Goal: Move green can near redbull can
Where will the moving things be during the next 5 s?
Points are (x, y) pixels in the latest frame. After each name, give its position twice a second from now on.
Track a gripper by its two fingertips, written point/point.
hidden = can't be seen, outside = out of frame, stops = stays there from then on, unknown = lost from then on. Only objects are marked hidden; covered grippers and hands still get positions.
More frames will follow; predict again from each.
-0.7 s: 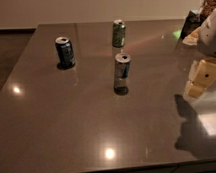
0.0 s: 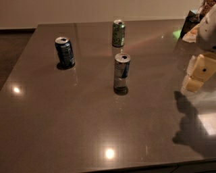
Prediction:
robot gripper: (185, 93)/(193, 58) (174, 78)/(183, 49) (163, 63)/(172, 39) (151, 51)/(162, 32) (137, 46)/(150, 28) (127, 43)/(142, 26) (124, 42)/(139, 26) (122, 42)/(137, 27) (117, 41)/(132, 26) (113, 41)/(128, 26) (111, 39)/(126, 25)

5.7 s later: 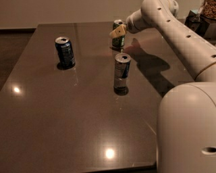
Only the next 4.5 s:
green soda can: (119, 33) (122, 32) (123, 32) (127, 35) (131, 40) (134, 45) (137, 50) (134, 55) (134, 59) (134, 61)
robot gripper: (110, 36)/(125, 24) (114, 31)/(119, 27) (116, 32)/(120, 28) (120, 35)/(124, 31) (124, 41)/(128, 35) (127, 46)/(131, 40) (131, 51)/(135, 44) (129, 57)/(132, 50) (130, 61)/(131, 53) (131, 64)/(132, 54)

